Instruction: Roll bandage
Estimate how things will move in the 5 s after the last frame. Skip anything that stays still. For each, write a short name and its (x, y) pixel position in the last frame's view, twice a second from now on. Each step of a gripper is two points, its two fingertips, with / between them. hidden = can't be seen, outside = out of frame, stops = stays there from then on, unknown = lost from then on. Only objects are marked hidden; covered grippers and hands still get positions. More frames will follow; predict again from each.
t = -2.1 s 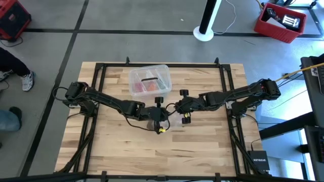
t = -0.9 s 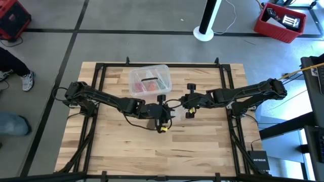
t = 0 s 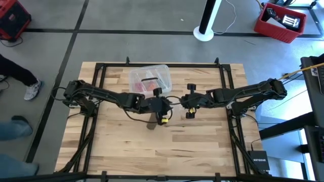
robot's left gripper: (172, 103)/(172, 108) (171, 105)/(171, 107) (169, 106)/(169, 107) (167, 105)/(168, 108) (179, 111)/(180, 117) (177, 104)/(177, 109) (174, 105)/(174, 110) (177, 105)/(177, 110) (175, 109)/(175, 110) (174, 123)/(174, 123) (175, 114)/(175, 116)

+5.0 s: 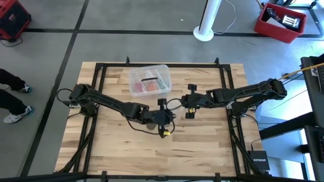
clear plastic zip bag: (172, 111) (172, 111) (172, 111) (171, 112) (169, 114) (166, 118) (163, 121) (160, 124) (151, 127) (136, 131) (134, 133)
robot's left gripper: (175, 114)/(175, 116) (178, 107)/(179, 113) (178, 104)/(178, 110) (174, 104)/(174, 109) (173, 112)/(173, 113) (167, 124)/(167, 124) (158, 127)/(158, 127) (152, 126)/(152, 126) (144, 127)/(144, 127) (127, 130)/(127, 130) (126, 132)/(126, 132)
robot's right gripper: (180, 101)/(180, 101) (180, 101)/(180, 101) (179, 101)/(179, 101) (178, 101)/(178, 100) (178, 102)/(178, 102) (176, 106)/(176, 105) (166, 113)/(166, 113) (166, 115)/(166, 106) (168, 119)/(165, 109) (157, 125)/(154, 117) (153, 128)/(148, 122)

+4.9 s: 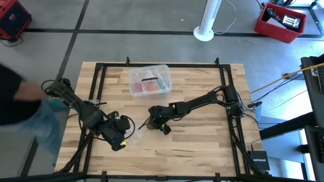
brown rolled bandage: (153, 121) (153, 121) (156, 120) (154, 115) (148, 114) (149, 121) (149, 127) (150, 125) (151, 124) stops
clear plastic zip bag: (134, 133) (134, 133) (135, 133) (143, 131) (148, 130) (150, 129) (152, 132) (152, 131) (151, 129) stops
robot's left gripper: (126, 132)/(126, 132) (127, 132)/(127, 132) (127, 132)/(127, 132) (134, 130)/(134, 130) (141, 128)/(141, 128) (143, 125)/(143, 125) (146, 127)/(146, 127) (145, 126)/(145, 126) (147, 126)/(147, 126) (148, 124)/(148, 124) (144, 121)/(144, 121)
robot's right gripper: (154, 128)/(149, 121) (152, 127)/(149, 123) (157, 124)/(156, 122) (157, 114)/(156, 112) (148, 115)/(148, 113) (149, 122)/(148, 120) (149, 128)/(148, 127) (149, 125)/(148, 123) (151, 122)/(151, 120) (153, 123)/(152, 115) (171, 119)/(169, 106)

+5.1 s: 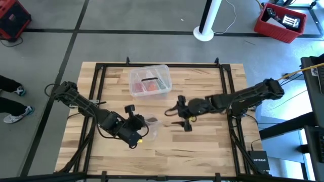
brown rolled bandage: (150, 122) (152, 124) (152, 124) (155, 122) (159, 121) (159, 121) (159, 121) (156, 121) (153, 121) stops
clear plastic zip bag: (150, 127) (152, 129) (152, 129) (156, 126) (160, 123) (160, 123) (160, 123) (158, 123) (154, 123) (151, 123) (151, 123)
robot's left gripper: (144, 120)/(144, 120) (147, 121)/(147, 121) (148, 123)/(148, 123) (147, 122)/(147, 126) (141, 123)/(142, 128) (141, 131)/(143, 136) (147, 129)/(149, 134) (147, 126)/(147, 127) (142, 121)/(142, 121) stops
robot's right gripper: (171, 122)/(170, 110) (163, 128)/(162, 118) (162, 123)/(162, 122) (166, 118)/(166, 117) (169, 115)/(169, 115) (169, 116)/(169, 116) (169, 115)/(169, 115) (169, 115)/(169, 115) (169, 117)/(169, 116) (167, 115)/(166, 108) (148, 123)/(147, 115)

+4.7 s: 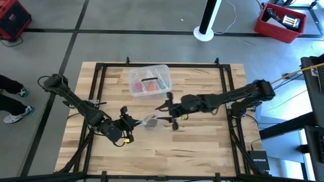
robot's left gripper: (142, 122)/(142, 122) (142, 122)/(142, 122) (142, 124)/(142, 124) (142, 124)/(142, 124) (142, 124)/(142, 124) (142, 124)/(142, 124) (142, 124)/(142, 125) (135, 123)/(136, 125) (136, 119)/(137, 122) (141, 119)/(142, 122) (142, 121)/(142, 121)
robot's right gripper: (158, 117)/(157, 109) (144, 124)/(142, 118) (144, 121)/(143, 116) (146, 125)/(144, 119) (149, 127)/(147, 121) (148, 128)/(145, 118) (145, 122)/(145, 121) (149, 118)/(149, 118) (148, 117)/(148, 117) stops

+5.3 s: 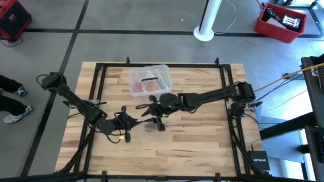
brown rolled bandage: (151, 124) (150, 124) (151, 124) (151, 124) (153, 124) (154, 124) (155, 123) (155, 123) (157, 122) (159, 122) (160, 121)
clear plastic zip bag: (151, 123) (150, 123) (150, 123) (151, 123) (152, 122) (153, 122) (154, 120) (154, 119) (155, 118) (156, 117) (157, 116)
robot's left gripper: (142, 122)/(142, 122) (142, 122)/(142, 122) (142, 122)/(142, 122) (140, 122)/(140, 122) (141, 120)/(141, 121) (143, 116)/(144, 120) (143, 116)/(143, 116) (140, 109)/(140, 109) (139, 109)/(139, 109) (140, 110)/(140, 111) (138, 111)/(140, 116)
robot's right gripper: (143, 121)/(142, 116) (139, 122)/(138, 118) (139, 121)/(138, 120) (142, 121)/(142, 120) (145, 120)/(144, 119) (144, 119)/(144, 118) (144, 118)/(144, 117) (148, 111)/(148, 110) (165, 107)/(165, 106) (168, 104)/(167, 101) (154, 90)/(153, 80)

